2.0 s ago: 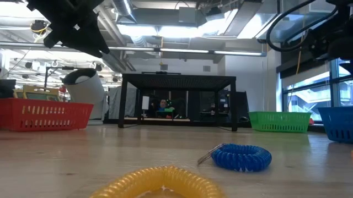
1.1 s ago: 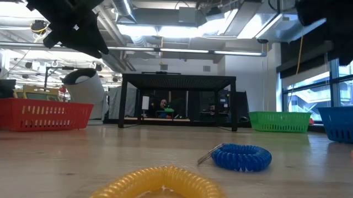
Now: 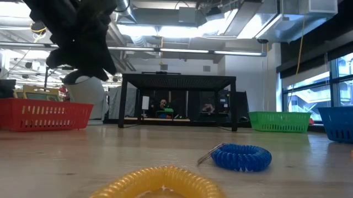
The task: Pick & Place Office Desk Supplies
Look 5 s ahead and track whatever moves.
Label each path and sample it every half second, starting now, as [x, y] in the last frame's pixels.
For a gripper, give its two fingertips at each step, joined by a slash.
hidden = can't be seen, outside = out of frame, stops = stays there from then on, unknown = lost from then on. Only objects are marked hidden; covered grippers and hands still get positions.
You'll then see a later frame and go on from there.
robot's left gripper: [109, 80]/[115, 74] [121, 66]/[128, 58] [125, 55]/[131, 45] [125, 55]/[131, 45] [127, 54]/[133, 45] [130, 49]/[136, 42] [132, 45]/[137, 40] [134, 51]/[139, 47] [133, 56]/[137, 51] [131, 57]/[135, 52] [128, 55]/[131, 48]
robot's right gripper: outside outside outside outside outside outside outside [267, 62]/[267, 62] [327, 83]/[327, 83] outside outside

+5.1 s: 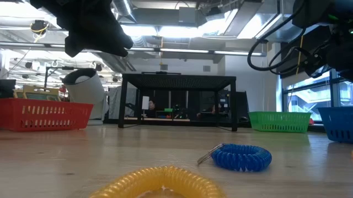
orange coil keychain: [352, 154] [352, 154] [352, 154] hidden hidden hidden hidden [274, 86] hidden hidden [286, 62]
robot's left gripper: [128, 55]/[131, 48] [127, 54]/[131, 47] [129, 53]/[133, 46] [139, 36]/[144, 25] [138, 26]/[142, 13] [138, 26]/[143, 13] [138, 26]/[142, 15] [138, 27]/[143, 15] [140, 25]/[144, 15] [147, 28]/[151, 20] [155, 41]/[160, 37]
robot's right gripper: outside [340, 78]/[342, 83] [331, 33]/[321, 52] outside/[340, 72] outside/[333, 138] outside/[339, 156] outside [253, 32]/[253, 33] outside outside [256, 37]/[256, 38]

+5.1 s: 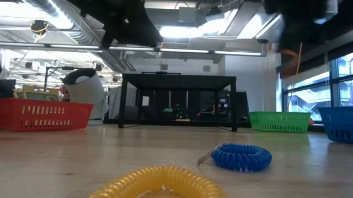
orange coil keychain: [286, 62] [347, 78] [349, 88] [351, 98] [351, 103] hidden hidden hidden hidden hidden hidden
robot's left gripper: [157, 45]/[162, 41] [163, 51]/[167, 47] [163, 51]/[167, 46] [163, 51]/[167, 46] [162, 49]/[167, 43] [162, 49]/[167, 43] [161, 47]/[166, 40] [162, 46]/[166, 39] [151, 28]/[154, 16] outside outside
robot's right gripper: [276, 50]/[276, 50] outside outside outside outside outside outside [288, 35]/[286, 49] [246, 35]/[233, 46] [233, 77]/[211, 88] [239, 147]/[216, 141]

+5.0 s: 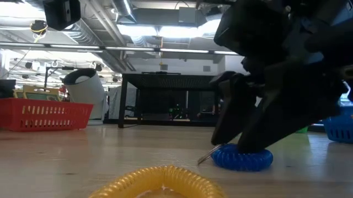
blue coil keychain: [241, 157] [229, 152] [223, 136] [213, 79] hidden [214, 11] [261, 52] [282, 74] hidden hidden hidden
robot's left gripper: outside outside outside outside outside outside outside [117, 10]/outside [95, 3]/outside [104, 6]/outside [120, 11]/[118, 1]
robot's right gripper: [239, 147]/[216, 141] [227, 154]/[218, 151] [229, 147]/[228, 148] [202, 43]/[202, 45] outside [209, 17]/[209, 18] [259, 56]/[260, 56] [278, 64]/[279, 64] [284, 98]/[285, 98] [278, 108]/[282, 109] [269, 97]/[284, 98]

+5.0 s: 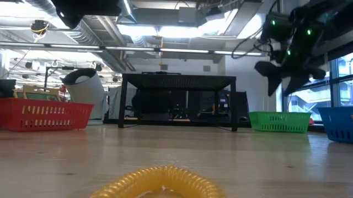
yellow coil keychain: [160, 188] [160, 188] [160, 188] [160, 188] [160, 188] [154, 184] [169, 118] [200, 11] [201, 7] [203, 2] [204, 3]
robot's left gripper: [120, 11]/[118, 1] [123, 11]/[123, 1] [163, 11]/outside [211, 33]/[213, 7] [177, 122]/[158, 113] [168, 194]/outside [186, 153]/[186, 154] [193, 18]/[193, 18] outside [196, 1]/[197, 1] outside
robot's right gripper: [269, 97]/[284, 98] [252, 52]/[262, 56] [261, 17]/[266, 26] [278, 14]/[281, 27] [287, 29]/[290, 40] [289, 35]/[291, 46] [290, 35]/[292, 46] [276, 35]/[280, 45] [227, 6]/[233, 20] outside/[213, 15] outside/[212, 18]

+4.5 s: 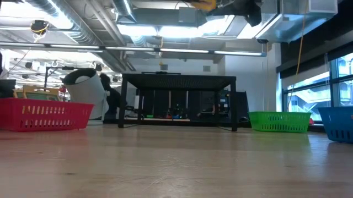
yellow coil keychain: [203, 2] [204, 3] [204, 4] [206, 9] [224, 37] [262, 65] [282, 88] [283, 107] hidden hidden hidden
robot's left gripper: [196, 1]/[197, 1] outside outside [190, 4]/[196, 3] [174, 9]/[182, 5] [144, 19]/[151, 15] [143, 24]/[150, 22] [141, 26]/[144, 26] [134, 23]/[138, 22] [67, 54]/[73, 52] [25, 83]/[7, 78]
robot's right gripper: outside/[213, 15] outside/[212, 18] [208, 8]/[210, 12] [210, 12]/[210, 13] [220, 29]/[220, 29] [276, 66]/[278, 66] [292, 97]/[294, 97] [285, 108]/[287, 108] [277, 108]/[290, 108] [274, 105]/[287, 106] [257, 85]/[267, 86]

